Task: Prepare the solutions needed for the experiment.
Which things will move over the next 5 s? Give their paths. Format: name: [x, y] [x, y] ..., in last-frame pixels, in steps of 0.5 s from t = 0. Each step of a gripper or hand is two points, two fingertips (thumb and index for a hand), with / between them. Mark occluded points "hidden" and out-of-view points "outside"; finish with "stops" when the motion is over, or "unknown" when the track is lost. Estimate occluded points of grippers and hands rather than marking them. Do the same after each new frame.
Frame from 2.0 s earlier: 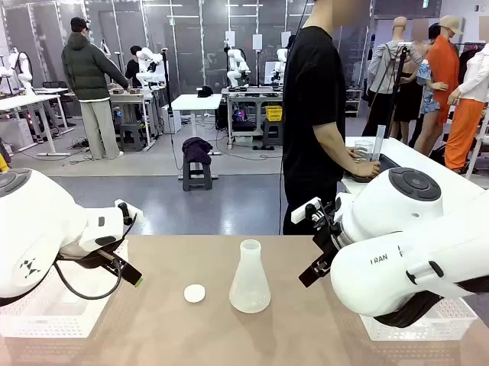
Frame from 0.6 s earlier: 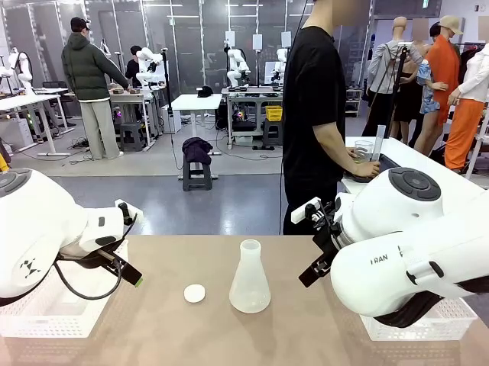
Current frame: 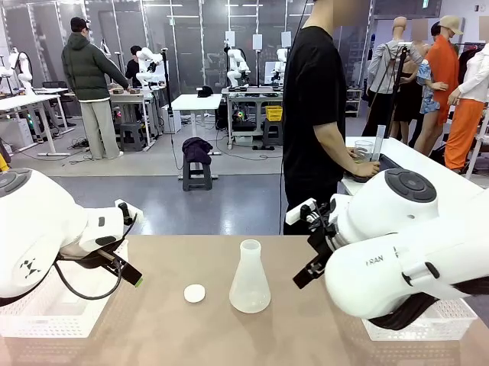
clear graduated cylinder: [377, 149] [377, 149] [377, 149] [377, 149] [368, 141] [337, 140] [294, 147] [236, 156] [220, 166] [207, 176] [200, 184]
clear measuring cup with handle: [364, 153] [364, 153] [364, 153] [364, 153] hidden hidden [334, 150] [286, 158] [270, 172] [262, 184] [265, 192]
hand on the left: [377, 162]/[379, 169] [377, 162]/[379, 169] [377, 162]/[379, 169] [377, 162]/[379, 169] [367, 157]/[369, 164] [339, 151]/[341, 160] [296, 156]/[298, 167] [241, 163]/[241, 173] [226, 172]/[224, 182] [215, 182]/[210, 193] [208, 191]/[203, 203]
hand on the right: [356, 149]/[361, 157] [356, 149]/[361, 157] [356, 149]/[361, 157] [356, 149]/[361, 157] outside outside [329, 143]/[341, 149] [283, 150]/[295, 158] [271, 164]/[279, 176] [266, 175]/[271, 187] [269, 180]/[275, 190]
robot's left gripper: [138, 283]/[113, 266] [160, 266]/[136, 256] [141, 222]/[132, 232] [141, 206]/[138, 227] [149, 213]/[147, 232] stops
robot's right gripper: [322, 265]/[296, 284] [287, 247]/[257, 255] [289, 235]/[265, 220] [295, 207]/[288, 172] [297, 220]/[281, 195] [312, 207]/[285, 213] [347, 202]/[324, 223] [340, 207]/[320, 229] [401, 220]/[403, 248] [381, 213]/[387, 239] [383, 211]/[390, 237]

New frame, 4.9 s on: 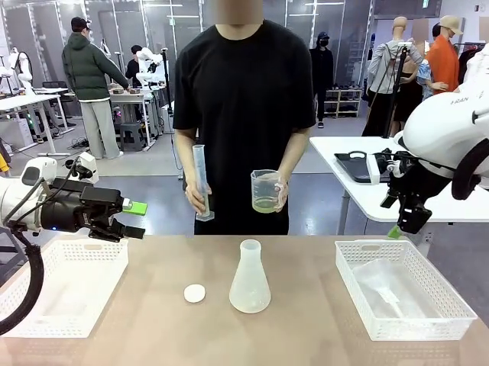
translucent plastic funnel: [377, 281] [377, 281] [377, 281] [377, 281] [377, 281] [377, 281] [377, 281] [376, 279] [377, 242] [380, 182] [362, 178]
clear graduated cylinder: [202, 183] [192, 190] [189, 194] [190, 193] [195, 195] [200, 198] [200, 201] stops
clear measuring cup with handle: [266, 191] [261, 194] [267, 192] [267, 193] [265, 197] [269, 203] [270, 206] [268, 206] [267, 206] stops
hand on the left: [210, 190]/[205, 202] [201, 197]/[196, 209] [199, 201]/[195, 213] [200, 199]/[195, 211] [204, 202]/[199, 211] [210, 205]/[203, 214] stops
hand on the right: [270, 179]/[276, 189] [265, 181]/[272, 192] [267, 179]/[278, 191] [267, 180]/[279, 192] [266, 184]/[277, 195] [270, 188]/[281, 201] [270, 190]/[281, 203] [269, 191]/[280, 204] stops
robot's right gripper: [384, 210]/[390, 236] [381, 225]/[396, 249] [379, 239]/[398, 259] [374, 255]/[394, 273] [371, 266]/[391, 281] [373, 275]/[386, 284] [379, 281]/[381, 283] [381, 280]/[383, 281] [383, 244]/[384, 246] [387, 189]/[387, 191] [388, 179]/[389, 181]

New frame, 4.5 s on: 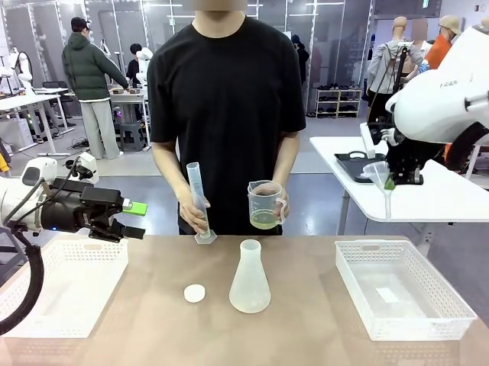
translucent plastic funnel: [380, 182] [362, 178] [345, 175] [323, 173] [281, 177] [256, 180] [256, 182] [257, 194] [252, 204] [251, 214] [250, 227]
robot's right gripper: [387, 189]/[387, 191] [388, 179]/[389, 181] [386, 179]/[386, 182] [317, 178]/[318, 180] [267, 186]/[268, 189] [265, 191]/[266, 194] [266, 192]/[267, 195] [265, 204]/[266, 206] [260, 215]/[261, 217] [255, 222]/[256, 224] [256, 224]/[260, 234]

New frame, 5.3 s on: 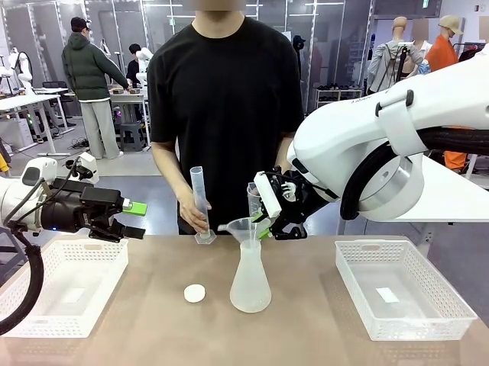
clear graduated cylinder: [201, 205] [200, 205] [200, 205] [199, 206] [198, 206] [191, 201] stops
clear measuring cup with handle: [266, 205] [265, 205] [265, 205] [266, 204] [270, 201] [286, 192] [295, 194] [295, 199] stops
hand on the left: [211, 207]/[206, 218] [210, 207]/[206, 218] [210, 208]/[205, 218] [209, 208]/[205, 219] [207, 208]/[202, 218] [194, 196]/[191, 213] [192, 194]/[189, 215] [196, 198]/[190, 218] stops
hand on the right: outside outside outside outside [269, 186]/[282, 198] [282, 174]/[300, 182] [287, 172]/[303, 177] [286, 176]/[296, 181] [284, 176]/[290, 183] [282, 177]/[287, 184] [280, 176]/[285, 183]
robot's right gripper: [254, 222]/[260, 238] [255, 222]/[262, 238] [255, 222]/[261, 239] [254, 222]/[261, 238] [281, 194]/[288, 212] [356, 199]/[363, 215] [360, 202]/[367, 218] [368, 213]/[372, 230] [371, 219]/[366, 227] [350, 208]/[343, 204] [337, 215]/[332, 207]

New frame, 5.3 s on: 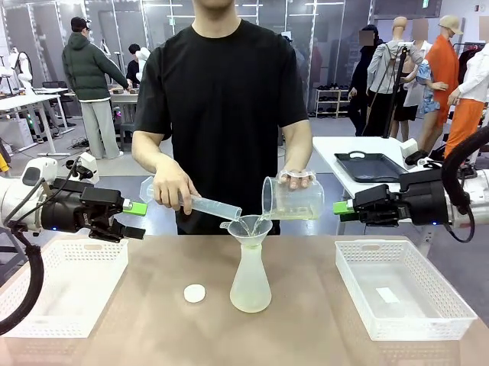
clear graduated cylinder: [191, 202] [191, 201] [192, 198] [193, 197] [193, 197] [198, 196] [206, 194] [209, 195] [213, 196] [253, 206] [301, 217]
clear measuring cup with handle: [293, 197] [291, 197] [289, 196] [285, 197] [285, 197] [290, 192] [294, 186] [292, 188] [291, 191] [318, 208] [352, 230]
hand on the left: [199, 197]/[188, 214] [200, 195]/[188, 213] [201, 194]/[189, 210] [201, 192]/[189, 209] [203, 193]/[191, 210] [205, 191]/[198, 208] [208, 188]/[209, 205] [212, 191]/[215, 207] [215, 194]/[220, 209] [255, 204]/[260, 218] [304, 216]/[308, 230]
hand on the right: [280, 175]/[283, 181] [277, 175]/[280, 181] [273, 175]/[275, 181] [267, 177]/[267, 184] [267, 177]/[266, 185] [270, 178]/[287, 180] [271, 180]/[313, 175] [272, 182]/[309, 178] [273, 183]/[305, 181] [299, 199]/[334, 197] [331, 219]/[371, 216]
robot's right gripper: [338, 218]/[333, 209] [340, 219]/[335, 210] [343, 221]/[340, 207] [343, 221]/[339, 208] [342, 230]/[339, 202] [343, 232]/[340, 200] [343, 232]/[340, 200] [342, 233]/[338, 201] [335, 217]/[322, 191] [310, 206]/[291, 185] [304, 203]/[283, 185]

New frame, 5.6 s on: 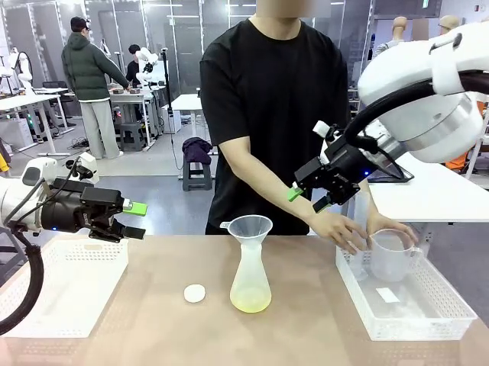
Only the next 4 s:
translucent plastic funnel: [249, 236] [249, 236] [249, 236] [249, 236] [249, 236] [251, 236] [251, 235] [248, 228] [248, 214]
hand on the left: [363, 230]/[366, 245] [302, 229]/[302, 239] [242, 227]/[238, 234] [204, 227]/[198, 230] [202, 228]/[196, 231] [209, 232]/[202, 234] stops
hand on the right: [370, 242]/[416, 239] [335, 235]/[367, 236] [301, 227]/[318, 232] [279, 223]/[287, 230] [276, 224]/[283, 230] [283, 230]/[292, 233] [293, 233]/[302, 235] stops
robot's right gripper: [313, 211]/[288, 198] [293, 220]/[267, 209] [285, 230]/[258, 222] [282, 236]/[256, 230] [273, 236]/[260, 233] [265, 234]/[265, 234] [265, 234]/[263, 234] [262, 229]/[261, 228] [262, 214]/[261, 214]

